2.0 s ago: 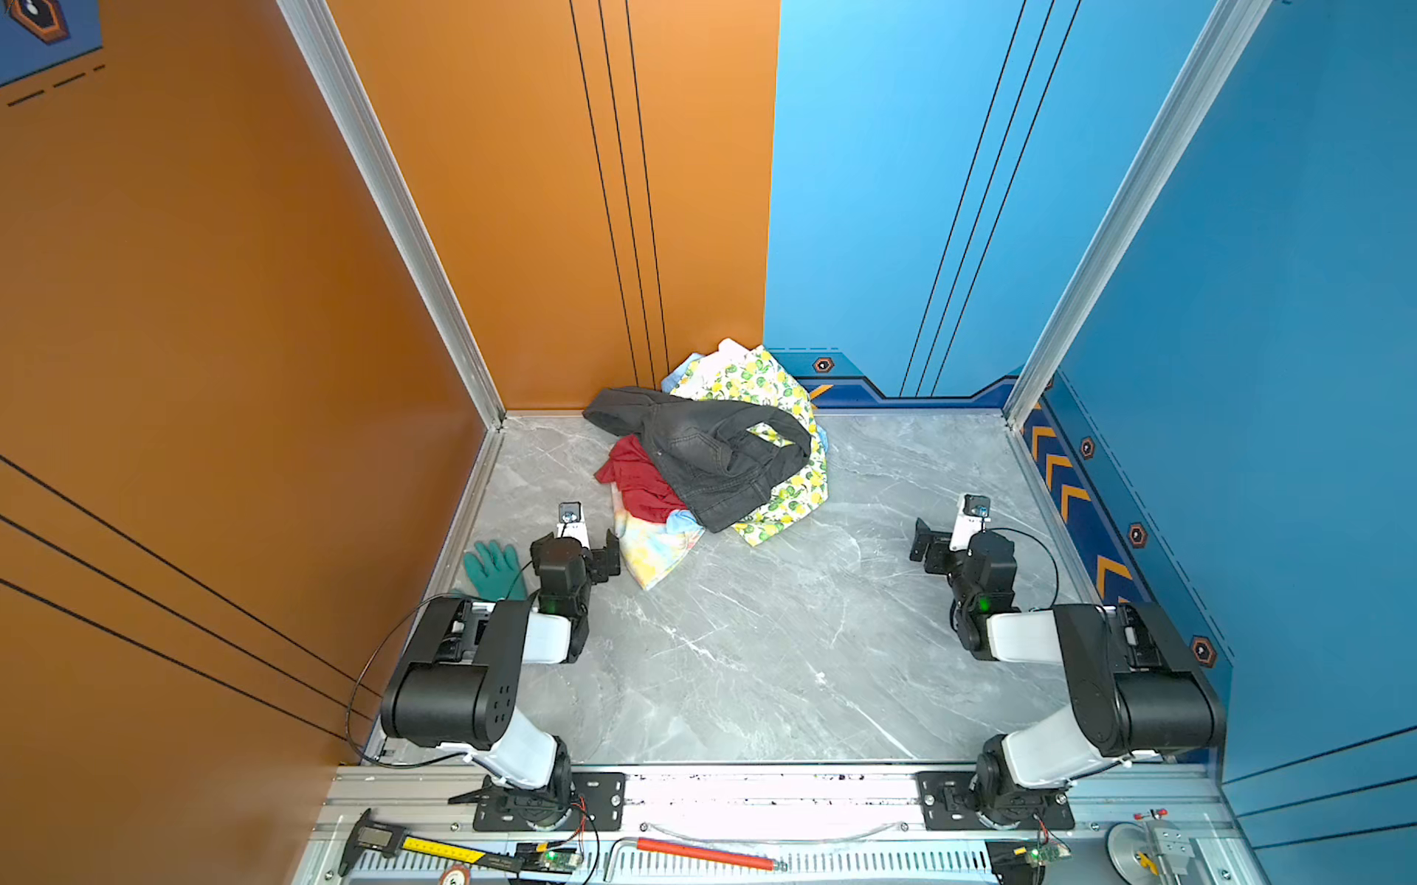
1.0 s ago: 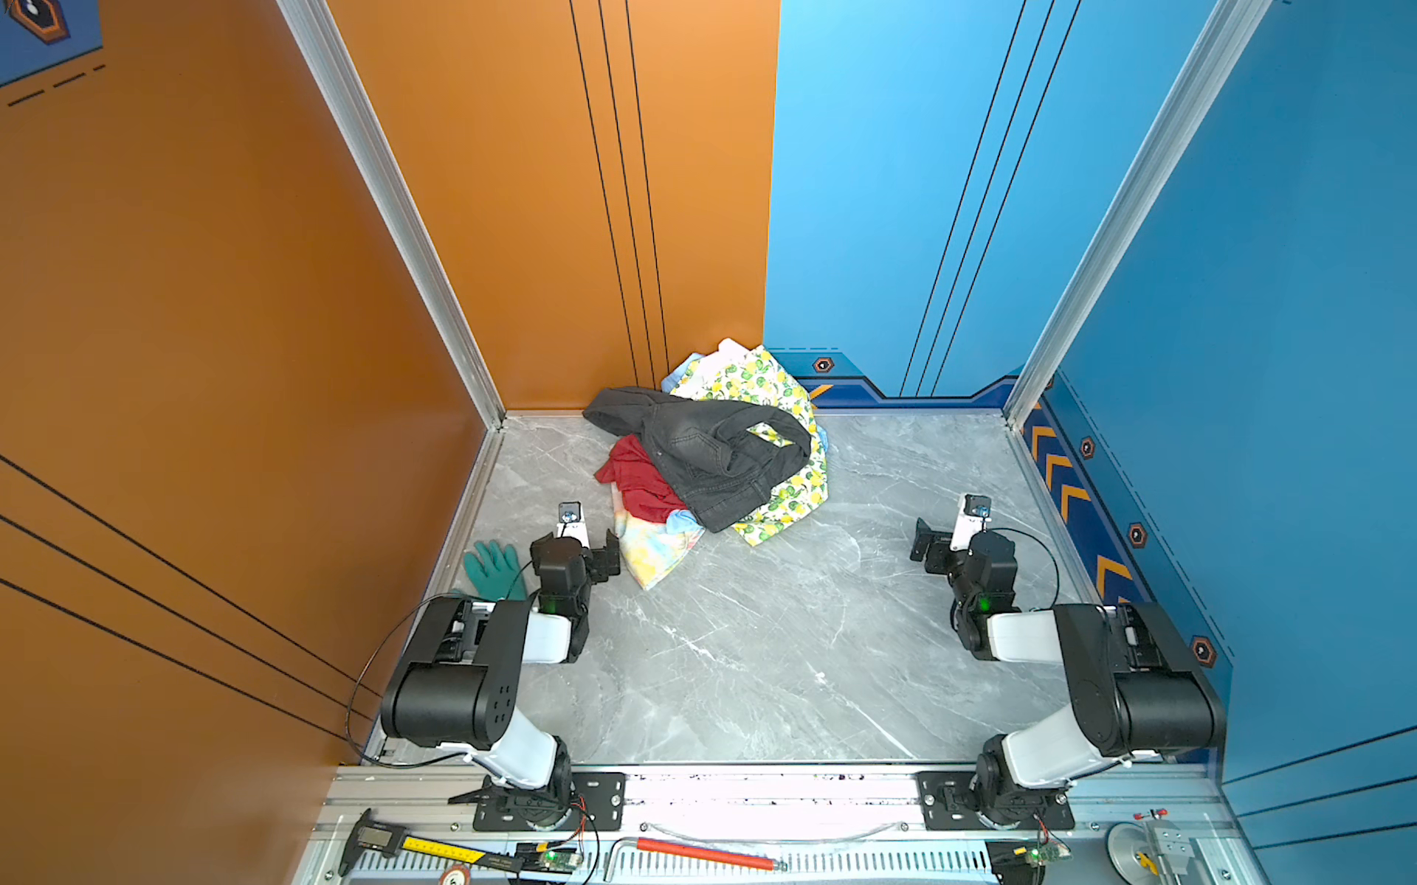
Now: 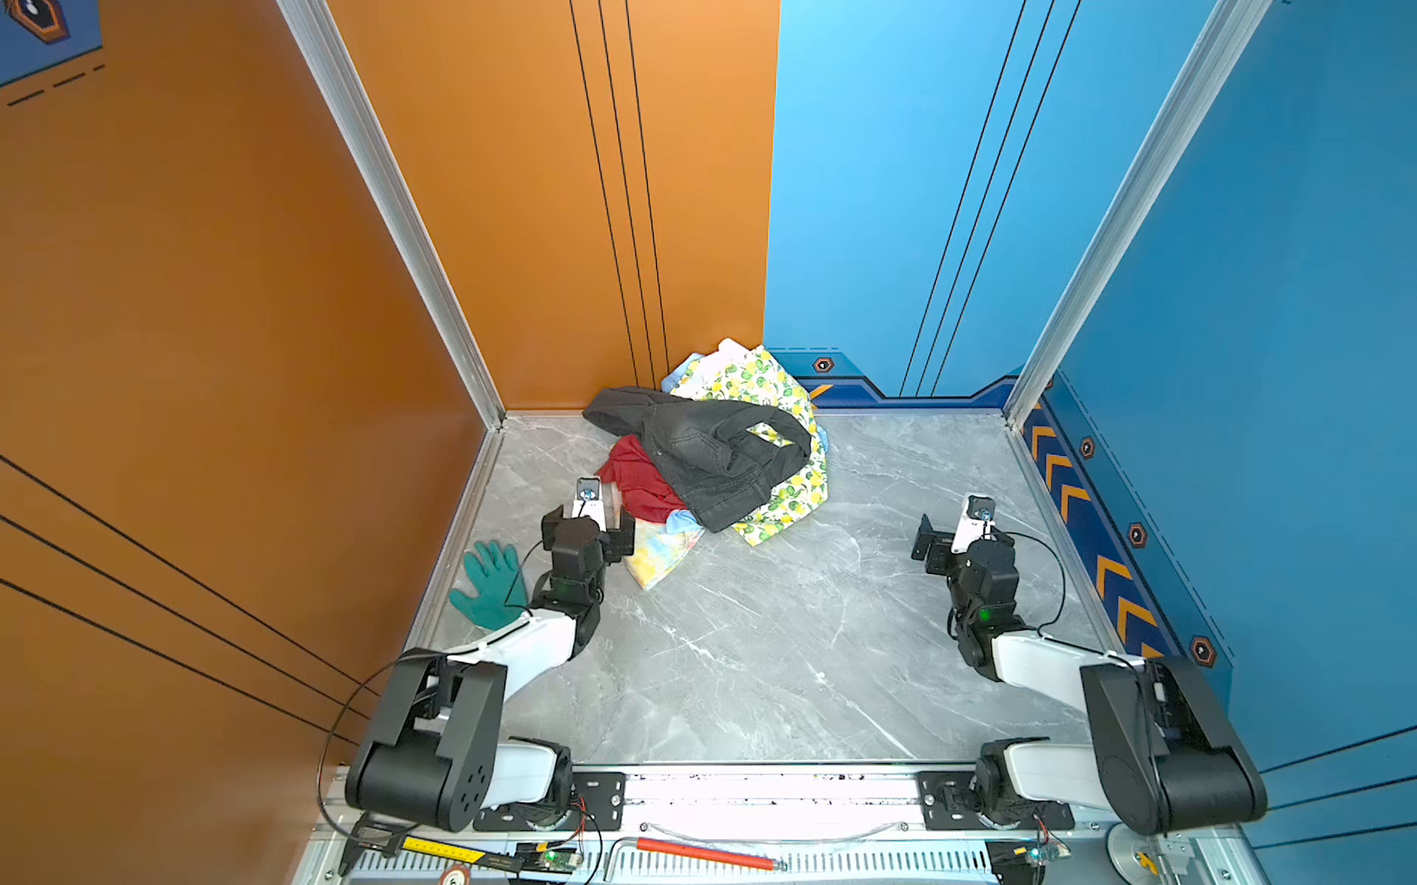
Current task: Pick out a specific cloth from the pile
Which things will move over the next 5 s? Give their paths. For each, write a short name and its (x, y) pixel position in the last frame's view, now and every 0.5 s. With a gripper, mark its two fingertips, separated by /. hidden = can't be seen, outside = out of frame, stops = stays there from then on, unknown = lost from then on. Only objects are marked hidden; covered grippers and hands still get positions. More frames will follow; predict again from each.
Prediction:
red cloth: (644, 473) (644, 473) (644, 473) (644, 473) (644, 473) (643, 471) (631, 439) (618, 407) (631, 416) (635, 442) (649, 439)
left gripper: (560, 509)/(629, 509) (562, 487)/(620, 478) (600, 481)/(634, 495) (616, 476)/(643, 494) (631, 468)/(649, 485) (631, 467)/(637, 473) (624, 398)/(631, 406) (617, 330)/(626, 339) (630, 338)/(637, 346) (620, 388)/(626, 399) (608, 412)/(624, 440)
right gripper: (923, 516)/(985, 520) (914, 473)/(976, 480) (805, 544)/(859, 533) (771, 572)/(817, 549) (768, 574)/(812, 551) (765, 570)/(809, 548) (752, 551)/(795, 532) (740, 532)/(780, 516) (691, 497)/(726, 478) (661, 477)/(684, 454) (678, 424)/(687, 413)

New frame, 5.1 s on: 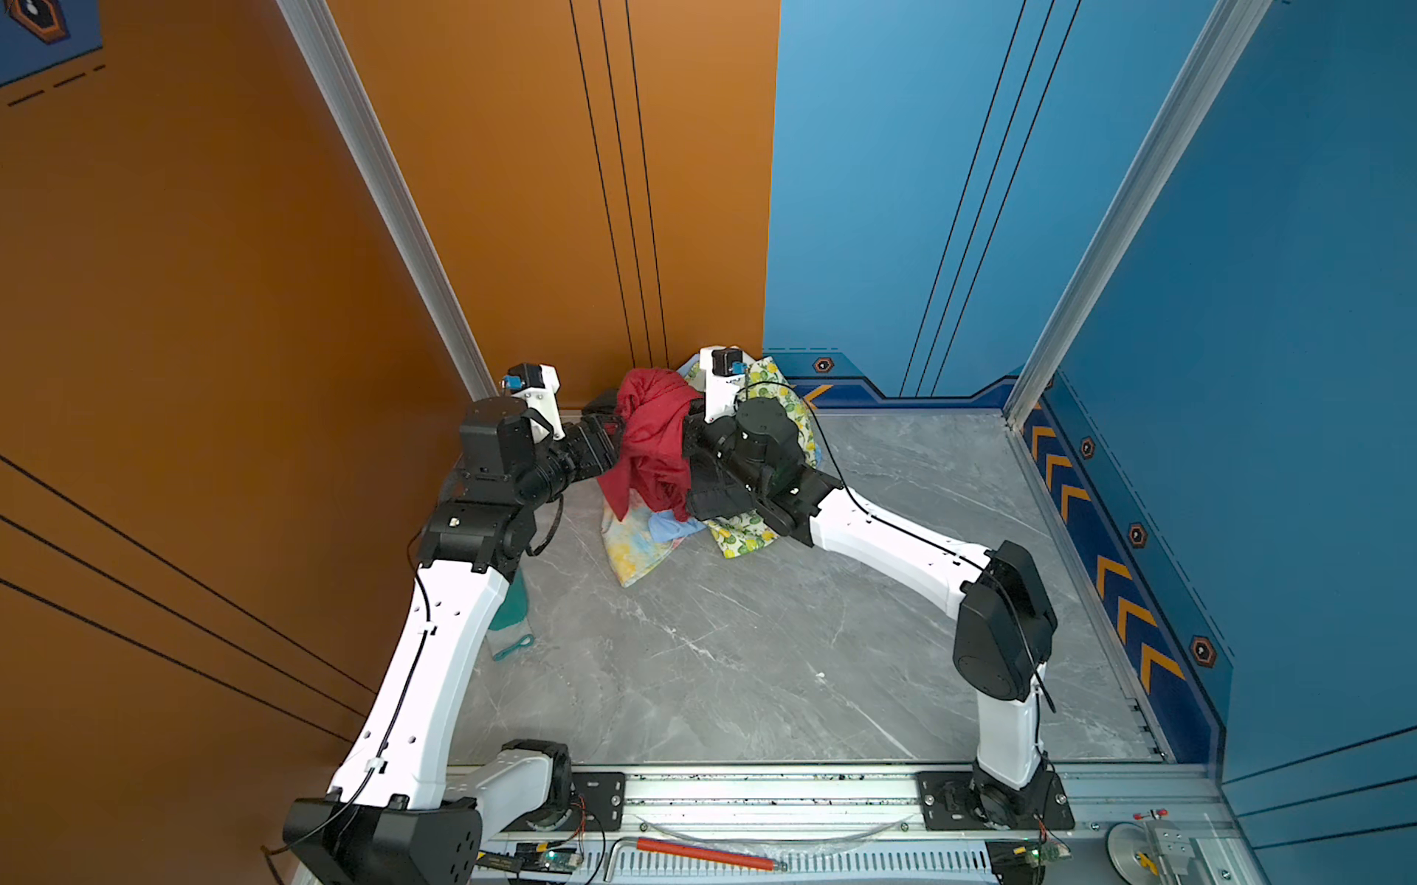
red cloth: (651, 438) (682, 412) (870, 350) (944, 401) (963, 445) (968, 491) (959, 511) stops
left gripper: (607, 414)/(624, 445) (633, 447)/(655, 476) (684, 482)/(700, 518) (728, 499)/(722, 542) (737, 505)/(726, 549) (737, 509)/(726, 552) (731, 513)/(720, 554) (715, 504)/(709, 546) (686, 500)/(692, 534) (627, 497)/(652, 508) (577, 521)/(624, 522)
right gripper: (682, 416)/(689, 407) (731, 361)/(737, 352) (910, 308)/(917, 296) (980, 346)/(987, 335) (1000, 416)/(1007, 407) (989, 476)/(996, 470) (948, 501)/(964, 508) (942, 482)/(971, 496) (942, 455)/(977, 469) (943, 476)/(990, 478) (939, 508)/(993, 511)

